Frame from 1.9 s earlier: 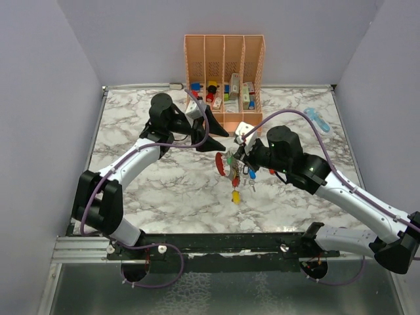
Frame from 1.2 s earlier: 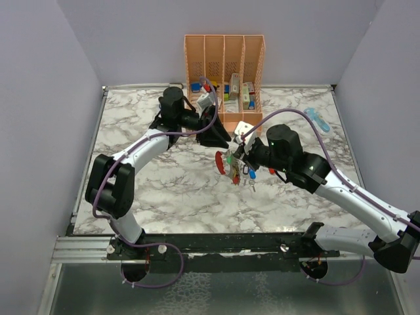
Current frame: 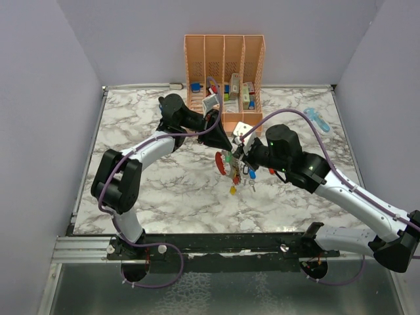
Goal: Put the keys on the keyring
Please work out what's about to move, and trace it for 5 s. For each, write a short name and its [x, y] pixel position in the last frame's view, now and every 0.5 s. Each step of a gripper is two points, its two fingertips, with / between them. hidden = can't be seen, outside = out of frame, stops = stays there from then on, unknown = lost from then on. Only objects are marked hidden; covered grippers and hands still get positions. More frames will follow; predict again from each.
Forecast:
red-handled metal keyring holder: [227, 167] [230, 171] [230, 171] [227, 170] [228, 170] [230, 171] [228, 171] [227, 171] [226, 170] [224, 160] [226, 158]
green-tagged key: [228, 159] [228, 159] [226, 159] [227, 158] [226, 156] [225, 156] [225, 154] [223, 153] [222, 150] [226, 141] [227, 144]
yellow-tagged key: [233, 189] [242, 196] [244, 197] [236, 184] [237, 188] [238, 192] [234, 196] [233, 197] [230, 196] [220, 180] [219, 177]
red-tagged key: [236, 180] [240, 184] [240, 184] [235, 184] [236, 185] [237, 186] [235, 186] [233, 186] [231, 185] [224, 176] [221, 171]
robot's left gripper: [232, 147]/[232, 148] [232, 149]/[231, 149] [231, 149]/[231, 149] [231, 148]/[231, 148] [231, 147]/[231, 147] [231, 147]/[230, 147] [230, 146]/[230, 146] [231, 145]/[230, 145] [230, 144]/[230, 143] [227, 138]/[223, 137] [229, 127]/[224, 128]
robot's right gripper: [233, 154]/[234, 153] [235, 155]/[235, 153] [234, 155]/[235, 154] [233, 154]/[233, 153] [235, 152]/[236, 151] [235, 152]/[236, 151] [234, 150]/[235, 149] [234, 147]/[235, 146] [234, 146]/[235, 146] [236, 142]/[237, 141] [236, 141]/[237, 140]

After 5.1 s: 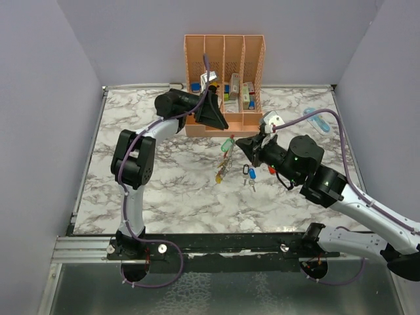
red-handled metal keyring holder: [227, 157] [232, 154] [238, 152] [231, 147] [236, 141] [238, 141] [238, 146] [243, 141] [237, 147] stops
green-tagged key: [227, 145] [231, 142] [235, 143] [234, 136] [238, 130] hidden hidden hidden hidden hidden hidden
yellow-tagged key: [219, 177] [223, 164] [235, 163] [224, 169] [231, 152] [233, 149] [230, 155] [244, 154] [229, 154] [227, 167] [229, 160]
red-tagged key: [221, 171] [224, 163] [237, 167] [223, 163] [232, 155] hidden [224, 165] hidden [227, 157] stops
robot's left gripper: [229, 126]/[224, 126] [231, 129]/[227, 129] [233, 116]/[227, 122] [236, 120]/[227, 136] [240, 123]/[232, 136] [241, 119]/[238, 124] [243, 119]/[234, 133] [248, 126]/[238, 141] [248, 124]/[237, 141] [250, 127]/[240, 141] [249, 129]/[241, 141]
robot's right gripper: [237, 140]/[237, 139] [236, 141]/[236, 140] [238, 139]/[239, 139] [239, 131]/[240, 130] [242, 126]/[243, 125] [242, 126]/[243, 126] [244, 128]/[245, 128] [243, 125]/[244, 124] stops

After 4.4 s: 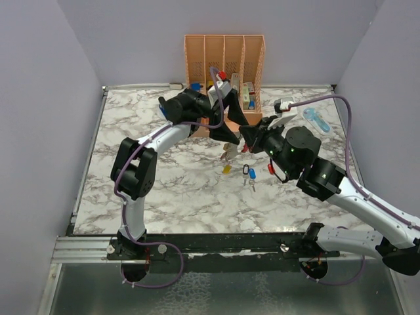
red-handled metal keyring holder: [236, 148] [237, 148] [238, 149] [238, 150] [244, 146] [243, 148] [242, 149] [242, 149] [241, 151] [237, 153] [236, 159]
yellow-tagged key: [226, 168] [228, 161] [230, 154] [228, 149] [244, 165] [236, 165] [233, 154] [235, 153] [236, 162] [233, 171] [238, 177]
red-tagged key: [224, 156] [226, 156] [228, 155] [226, 156] [235, 155] [233, 156] [231, 158] [233, 158] [232, 159] [227, 163] [229, 171]
robot's left gripper: [249, 126]/[240, 141] [249, 129]/[241, 142] [248, 131]/[241, 141] [247, 132]/[242, 140] [250, 128]/[239, 144] [214, 93]/[208, 108] [168, 41]/[171, 57] [159, 29]/[184, 47] [187, 83]/[209, 98] [215, 124]/[232, 145] [222, 122]/[237, 145]
robot's right gripper: [241, 126]/[242, 126] [241, 126]/[242, 126] [242, 127]/[243, 126] [243, 126]/[244, 126] [246, 125]/[247, 125] [250, 128]/[251, 128] [248, 130]/[249, 130] [246, 130]/[247, 129] [245, 130]/[246, 130] [241, 135]/[242, 135] [237, 136]/[237, 136]

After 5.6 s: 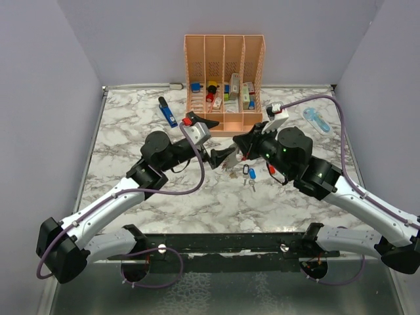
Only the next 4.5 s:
red-handled metal keyring holder: [233, 157] [239, 166] [250, 182] [252, 184] [252, 184] [252, 184] [253, 183] [247, 172] [242, 174] [243, 179]
yellow-tagged key: [233, 173] [239, 181] [263, 197] [266, 199] hidden hidden [263, 199] [247, 186] [237, 183] [229, 197]
red-tagged key: [224, 167] [229, 179] [242, 197] [243, 199] [243, 199] [243, 199] [244, 199] [242, 187] [230, 184] [226, 182]
robot's left gripper: [220, 123]/[235, 148] [226, 135]/[238, 158] [219, 132]/[231, 150] [213, 138]/[227, 158] [223, 148]/[232, 169] [220, 148]/[230, 170] [219, 147]/[230, 169] [218, 146]/[229, 168] [215, 142]/[227, 163] [194, 123]/[213, 137]
robot's right gripper: [234, 137]/[235, 136] [234, 136]/[234, 136] [239, 139]/[240, 139] [246, 176]/[256, 177] [261, 211]/[271, 212] [262, 201]/[273, 202] [260, 199]/[263, 198] [248, 176]/[249, 176] [233, 178]/[237, 178] [230, 147]/[253, 145]

